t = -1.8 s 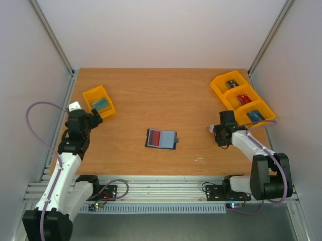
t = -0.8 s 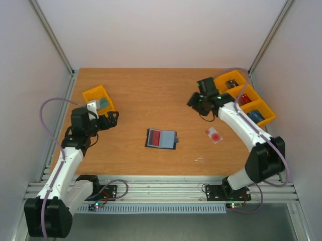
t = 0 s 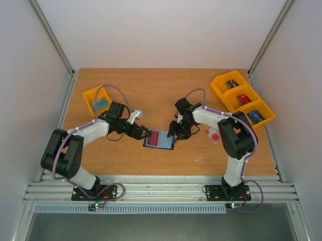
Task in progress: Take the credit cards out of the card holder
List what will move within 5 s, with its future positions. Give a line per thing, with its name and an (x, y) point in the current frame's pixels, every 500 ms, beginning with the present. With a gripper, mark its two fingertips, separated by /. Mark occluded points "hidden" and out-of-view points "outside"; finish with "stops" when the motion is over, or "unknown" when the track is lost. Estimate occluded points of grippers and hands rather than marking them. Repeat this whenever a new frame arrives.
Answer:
blue card holder: (159, 140) (159, 134) (159, 128) (159, 119) (158, 104) (158, 102) (160, 105) (161, 105) (161, 106) (161, 107) (163, 110)
red card with dark stripe: (153, 138) (153, 133) (153, 127) (152, 120) (149, 107) (150, 105) (153, 108) (153, 109) stops
robot's left gripper: (142, 130)/(151, 135) (150, 135)/(156, 136) (155, 137)/(155, 137) (149, 118)/(149, 119) (146, 106)/(146, 106) (148, 105)/(148, 106) (149, 107)/(150, 107) (150, 108)/(150, 108) stops
robot's right gripper: (167, 139)/(175, 138) (166, 139)/(173, 138) (168, 138)/(175, 137) (173, 110)/(177, 105) (160, 110)/(161, 107) (156, 109)/(156, 108) (154, 111)/(154, 109) (160, 111)/(160, 106) (159, 108)/(159, 106) (158, 108)/(158, 108) (161, 109)/(161, 109)

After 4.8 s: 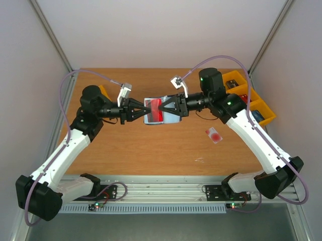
blue card holder: (163, 110) (164, 111) (163, 110) (161, 109) (161, 108) (162, 106) (162, 105) (157, 110) (152, 115) (149, 118) (146, 118)
red card with dark stripe: (154, 110) (155, 111) (155, 111) (154, 110) (156, 108) (163, 106) (169, 103) hidden hidden hidden hidden
robot's left gripper: (150, 108)/(150, 110) (150, 109)/(150, 110) (150, 108)/(150, 109) (150, 109)/(149, 110) (149, 107)/(149, 109) (149, 110)/(149, 110) (148, 108)/(148, 108) (145, 113)/(145, 113) (142, 119)/(142, 119) (138, 122)/(138, 122) (136, 120)/(136, 120)
robot's right gripper: (159, 108)/(159, 108) (162, 109)/(162, 109) (161, 107)/(161, 107) (158, 110)/(158, 109) (159, 108)/(159, 108) (165, 104)/(165, 104) (178, 102)/(178, 102) (199, 95)/(199, 95) (224, 89)/(224, 89) (240, 84)/(240, 84) (244, 90)/(244, 90)

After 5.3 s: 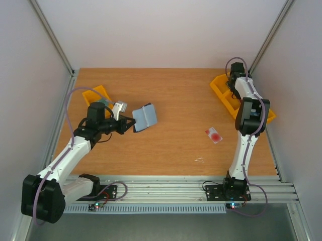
blue card holder: (145, 118) (145, 118) (145, 118) (146, 119) (150, 123) (156, 135) stops
robot's left gripper: (136, 120)/(136, 120) (136, 120)/(136, 120) (136, 120)/(136, 121) (136, 120)/(136, 120) (141, 125)/(141, 125) (133, 124)/(145, 129) (106, 107)/(123, 108) (89, 116)/(108, 115) (93, 117)/(112, 117) (95, 111)/(113, 111) (96, 111)/(114, 111)
robot's right gripper: (249, 93)/(249, 93) (249, 95)/(249, 95) (245, 101)/(250, 94) (245, 96)/(257, 82) (236, 81)/(254, 69) (221, 95)/(240, 86) (213, 99)/(233, 92) (215, 111)/(234, 107) (212, 117)/(230, 113) (208, 114)/(224, 108) (209, 114)/(226, 108)

